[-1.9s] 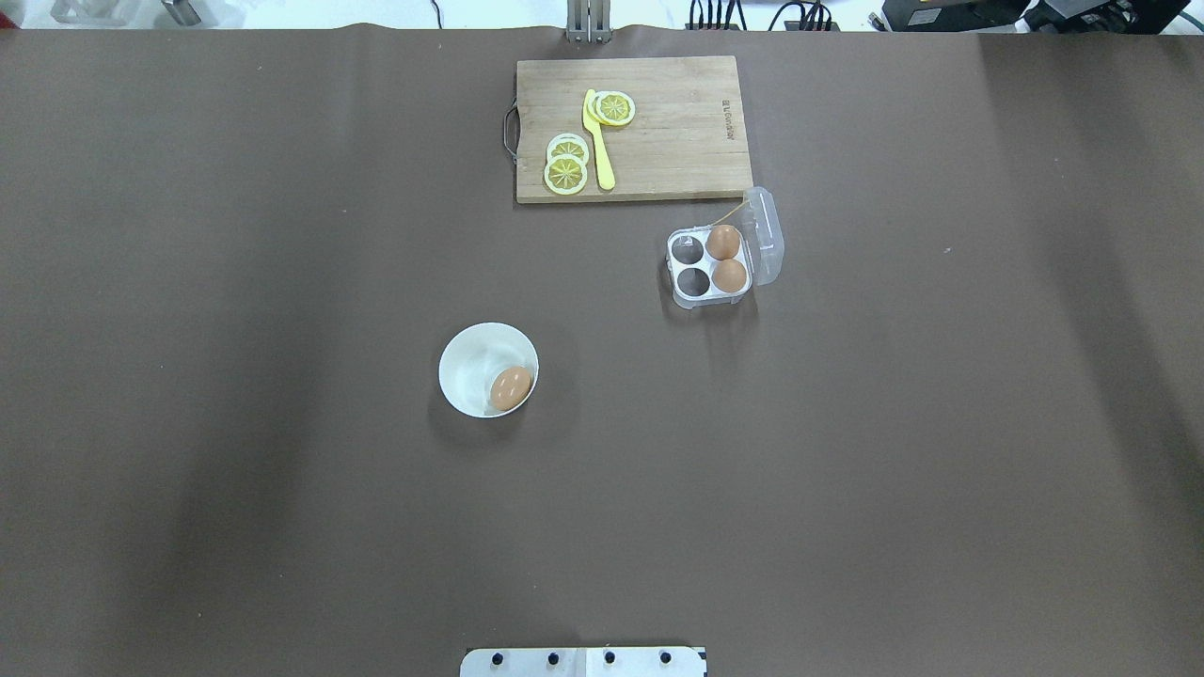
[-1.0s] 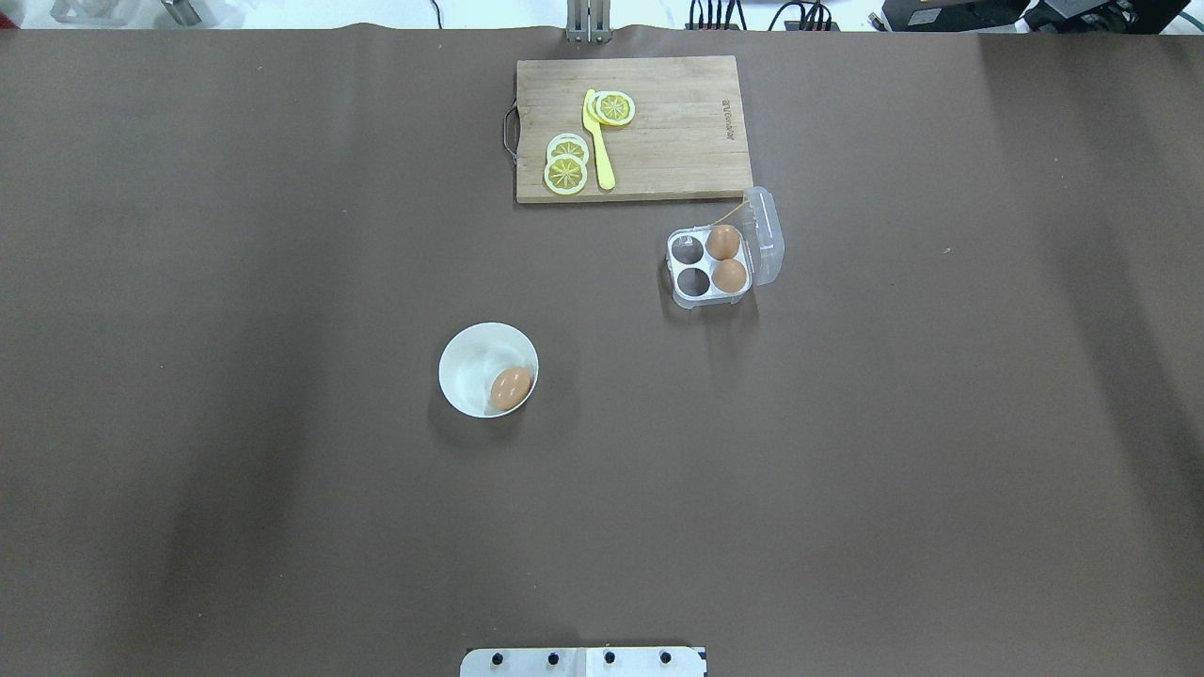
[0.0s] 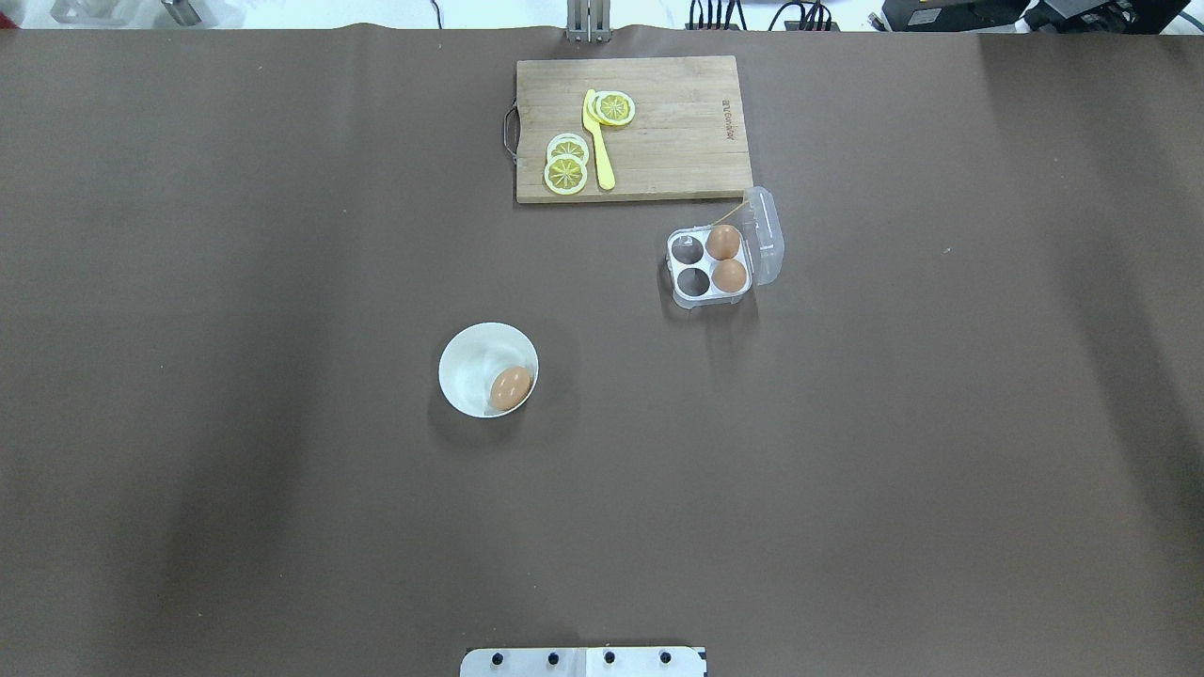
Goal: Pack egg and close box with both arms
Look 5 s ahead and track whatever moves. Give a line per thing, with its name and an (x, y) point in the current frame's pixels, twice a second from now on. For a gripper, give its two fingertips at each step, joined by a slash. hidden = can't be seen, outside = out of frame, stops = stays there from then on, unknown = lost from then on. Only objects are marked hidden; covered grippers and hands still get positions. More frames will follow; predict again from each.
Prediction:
robot's left gripper: outside outside outside (69, 203)/(128, 222) (303, 252)/(355, 283) (425, 322)/(472, 353) (459, 350)/(501, 380) (472, 358)/(514, 387) (477, 367)/(517, 393) (485, 368)/(524, 393) (488, 370)/(521, 391)

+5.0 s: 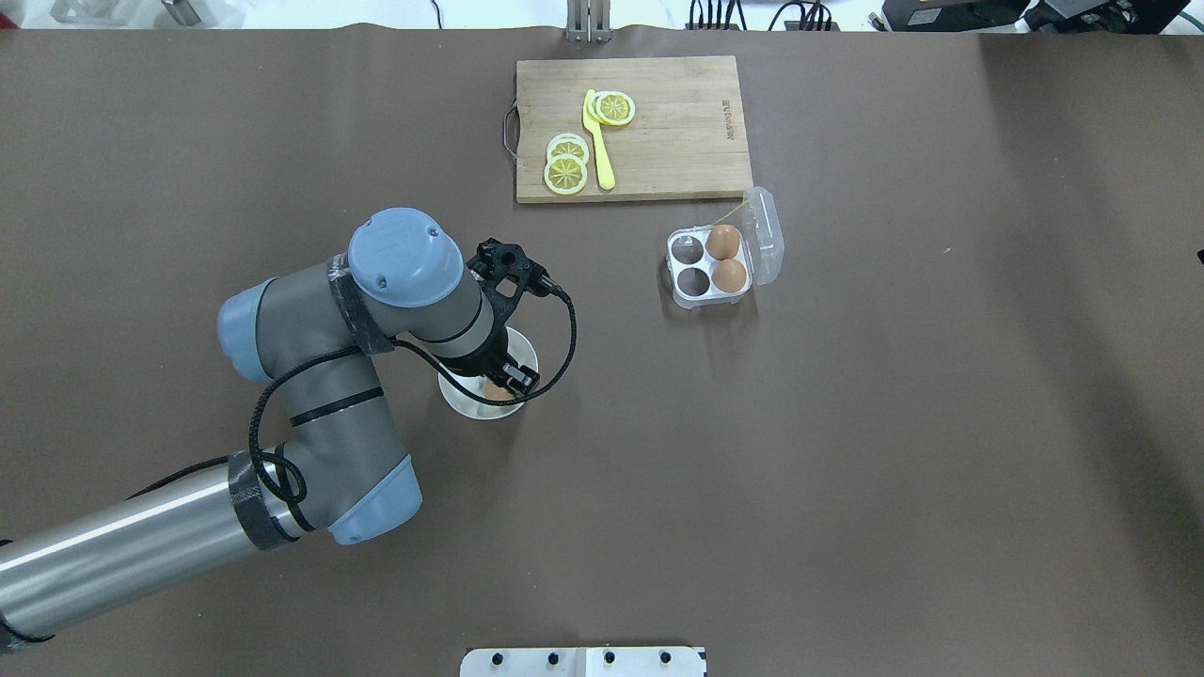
brown egg: (500, 385) (501, 371) (519, 293) (599, 261) (664, 233) (691, 230) (693, 246) hidden hidden hidden hidden
robot's left gripper: (488, 369)/(522, 391) (493, 365)/(519, 381) (501, 284)/(528, 301) (567, 242)/(593, 261) (660, 224)/(688, 243) (676, 230)/(705, 248) (677, 246)/(704, 266) (682, 248)/(708, 268) (695, 248)/(722, 268) (693, 245)/(728, 270) (688, 235)/(737, 269)

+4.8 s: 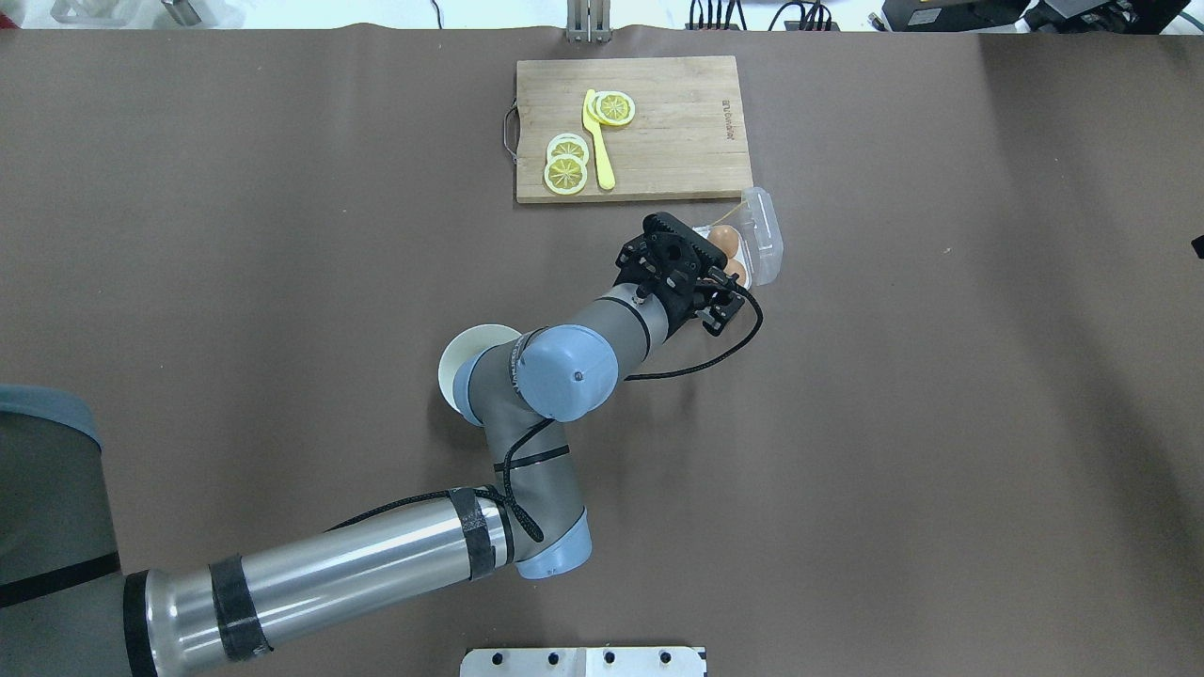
robot's left gripper: (684, 240)/(734, 275) (655, 210)/(700, 237) (489, 163)/(534, 184) (235, 123)/(286, 131) outside/(11, 157) outside outside outside outside outside outside
robot's right gripper: (1200, 247)/outside (1199, 244)/outside (1196, 237)/outside (1194, 222)/outside (1191, 212)/outside (1190, 212)/outside (1181, 221)/outside (1189, 224)/outside outside outside outside

